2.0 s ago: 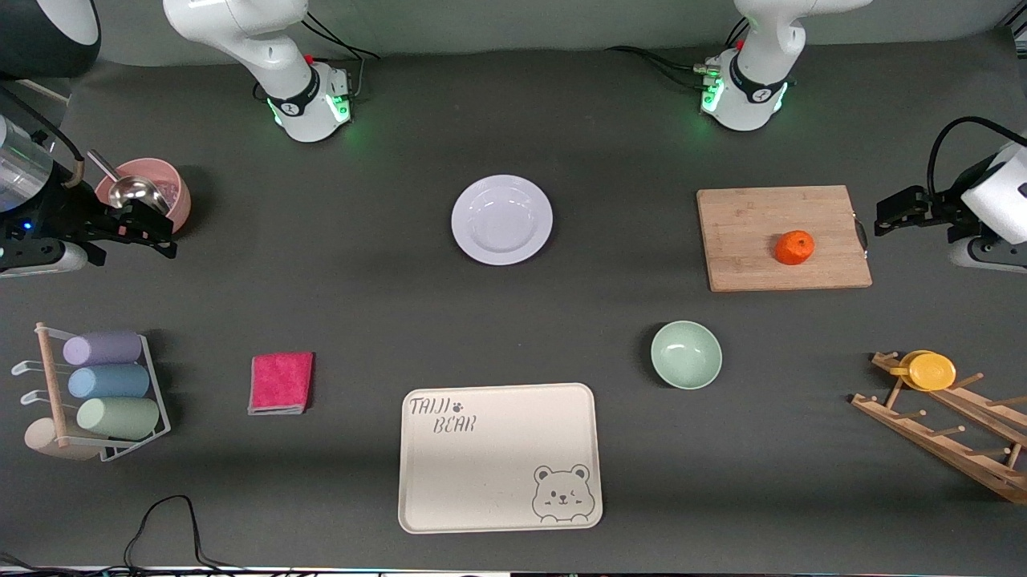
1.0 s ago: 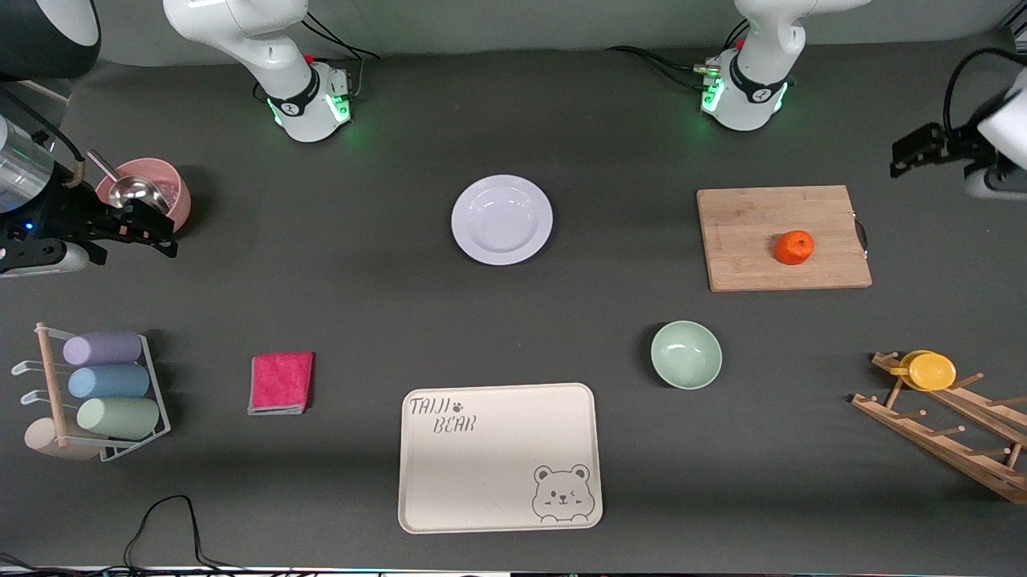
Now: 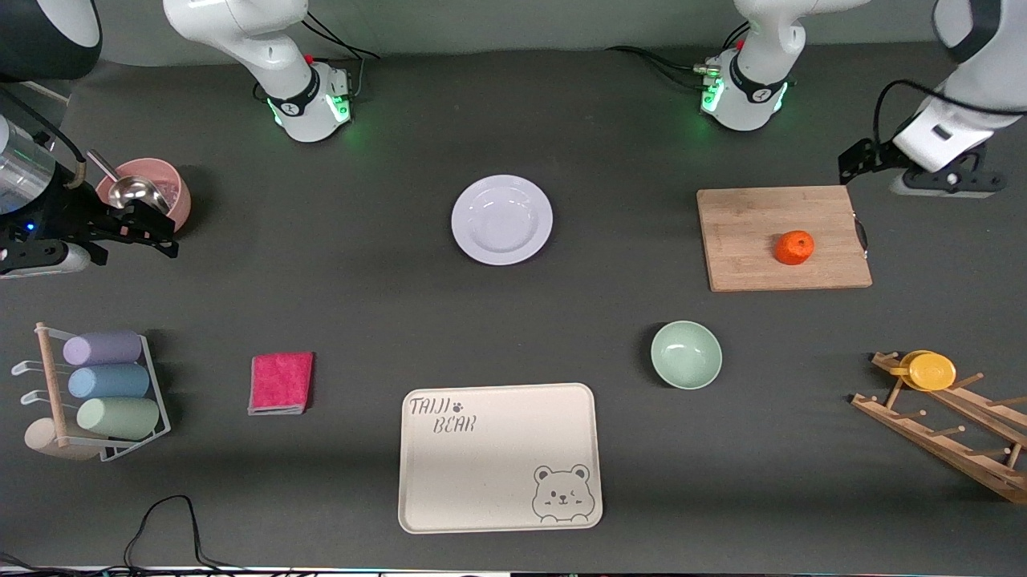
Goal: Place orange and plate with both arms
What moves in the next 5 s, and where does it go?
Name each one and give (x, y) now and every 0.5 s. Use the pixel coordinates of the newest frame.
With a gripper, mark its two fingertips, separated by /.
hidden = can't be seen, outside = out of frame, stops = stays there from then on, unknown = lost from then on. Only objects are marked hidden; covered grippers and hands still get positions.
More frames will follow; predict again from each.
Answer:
orange: (794, 247) (794, 247) (794, 247) (794, 247) (794, 248) (796, 250) (821, 245) (796, 232) (698, 215) (607, 207) (517, 199)
robot's left gripper: (843, 180)/(898, 182) (811, 214)/(859, 219) (794, 233)/(839, 238) (780, 239)/(823, 245) (776, 244)/(817, 251) (779, 247)/(810, 252) (796, 246)/(827, 251) (815, 229)/(854, 232) (685, 217)/(724, 215) (553, 203)/(589, 199) (495, 200)/(527, 194)
robot's right gripper: (109, 259)/(174, 253) (110, 260)/(174, 253) (113, 263)/(177, 257) (139, 272)/(199, 265) (164, 297)/(221, 291) (210, 348)/(264, 340) (249, 352)/(296, 346) (271, 351)/(306, 350) (303, 341)/(329, 339) (334, 334)/(343, 328) (350, 331)/(349, 319)

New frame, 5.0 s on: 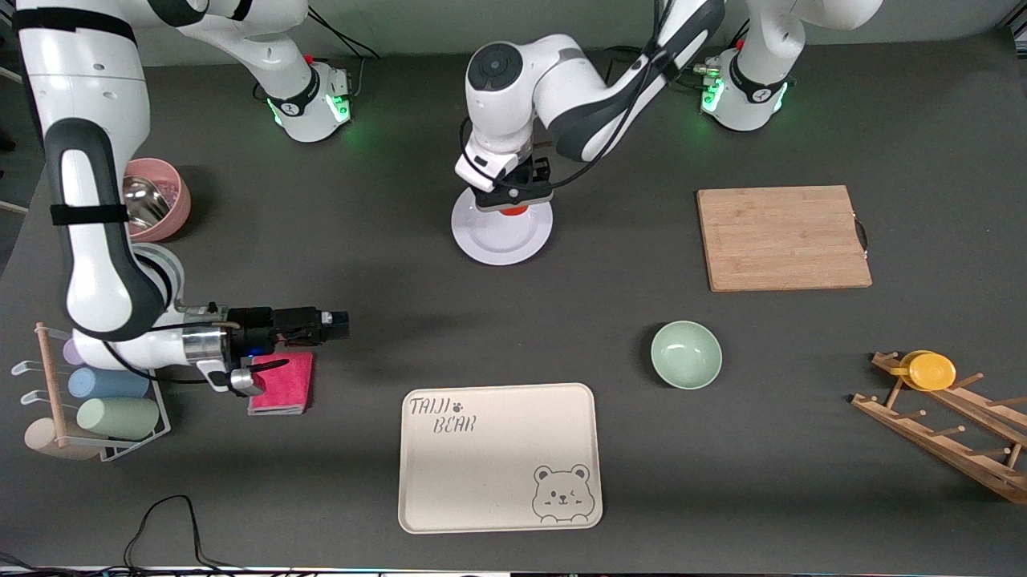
orange: (513, 199) hidden hidden (502, 218) stops
robot's left gripper: (494, 201)/(527, 195) (497, 225)/(526, 219) (487, 217)/(515, 212) (485, 220)/(513, 214) (480, 222)/(519, 214) (491, 213)/(536, 203) (609, 211)/(664, 198) (768, 237)/(828, 225) (876, 243)/(938, 234) (880, 246)/(945, 243) (877, 244)/(943, 244)
robot's right gripper: (351, 331)/(350, 319) (361, 331)/(358, 316) (370, 325)/(366, 311) (372, 315)/(369, 302) (375, 297)/(371, 284) (381, 256)/(376, 240) (388, 228)/(383, 210) (400, 226)/(395, 208) (422, 227)/(418, 208) (443, 227)/(442, 208) (448, 230)/(448, 212)

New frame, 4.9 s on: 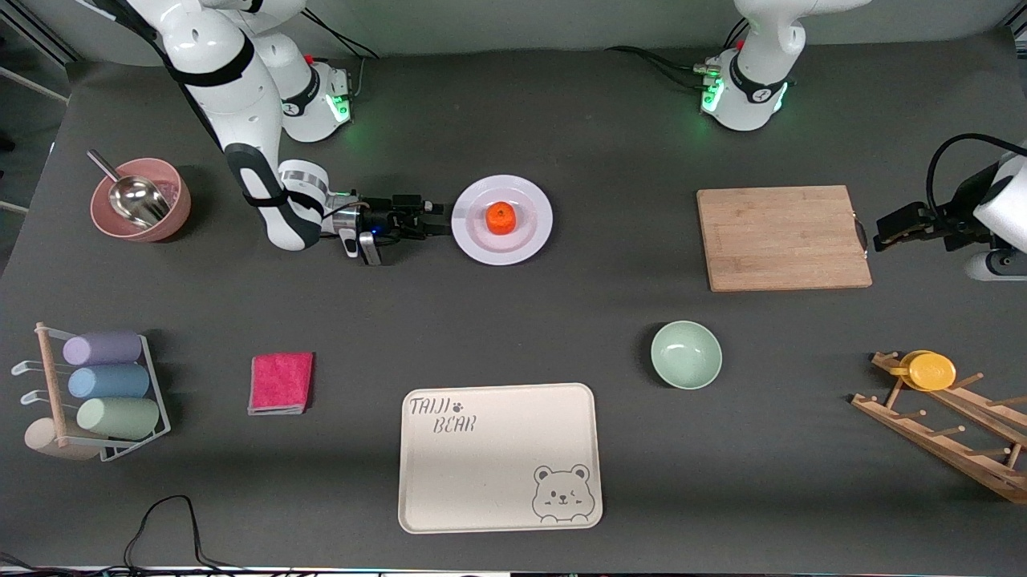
orange: (501, 218) (501, 218) (501, 218) (502, 217) (502, 215) (510, 226) (519, 272) (515, 334) (504, 389) (504, 418) (496, 431)
pale lavender plate: (502, 220) (502, 220) (502, 220) (504, 218) (504, 218) (511, 228) (521, 275) (517, 335) (507, 392) (506, 420) (497, 433)
robot's right gripper: (445, 229)/(445, 210) (458, 230)/(458, 211) (460, 232)/(461, 216) (464, 231)/(464, 225) (464, 229)/(464, 228) (469, 238)/(469, 238) (478, 280)/(478, 280) (459, 352)/(459, 352) (455, 405)/(455, 405) (454, 432)/(454, 432) (449, 442)/(449, 442)

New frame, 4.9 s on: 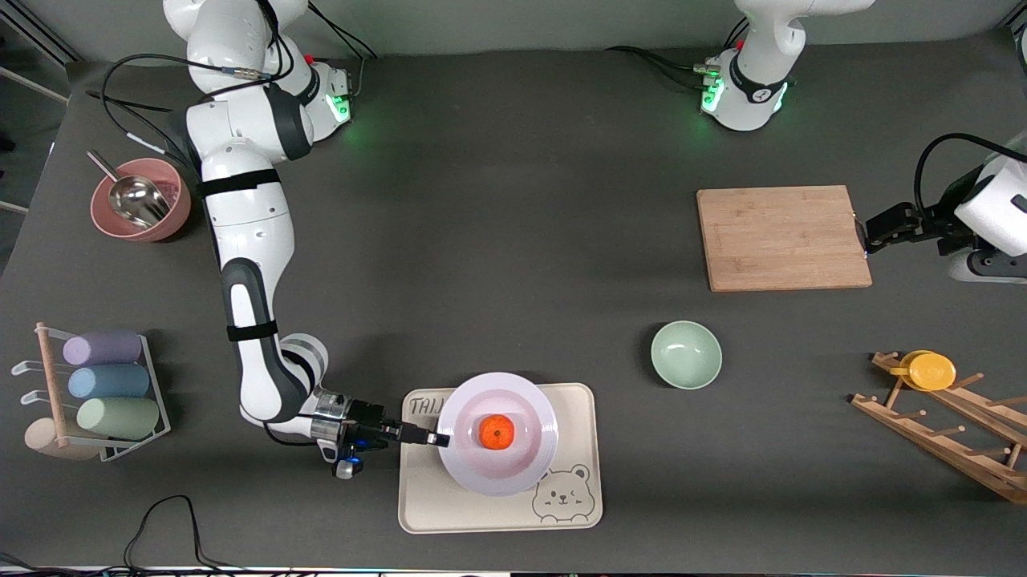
robot's right gripper: (449, 442)/(449, 442) (450, 441)/(450, 441) (450, 443)/(450, 443) (448, 443)/(449, 442) (448, 443)/(448, 446) (444, 444)/(447, 448) (437, 446)/(442, 450) (412, 452)/(417, 456) (362, 429)/(380, 427) (257, 369)/(295, 358) (186, 325)/(235, 312)

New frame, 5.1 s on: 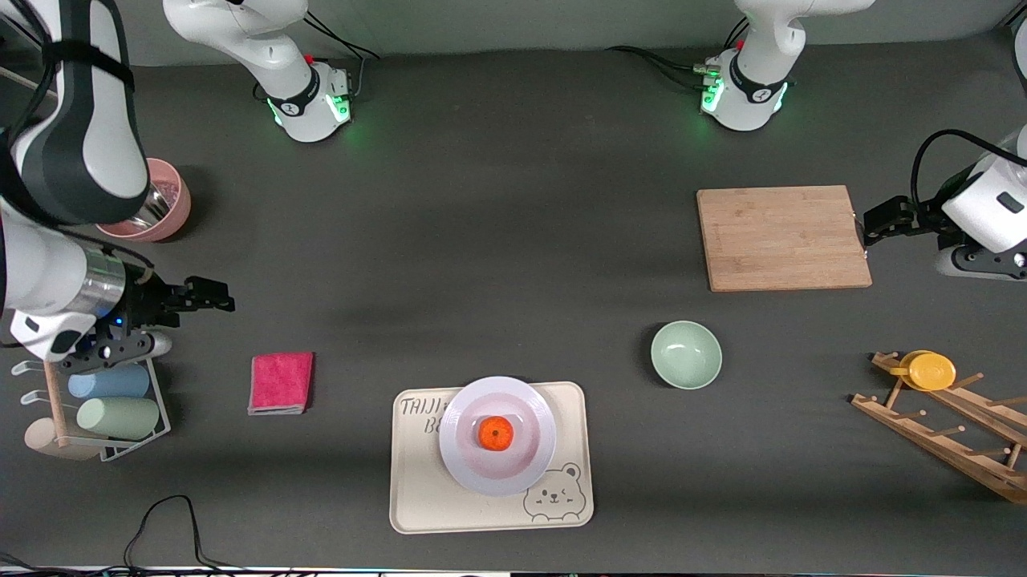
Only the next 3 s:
robot's right gripper: (178, 319)/(230, 305) (145, 273)/(206, 256) (129, 272)/(190, 257) (110, 272)/(168, 260) (128, 244)/(186, 229) stops

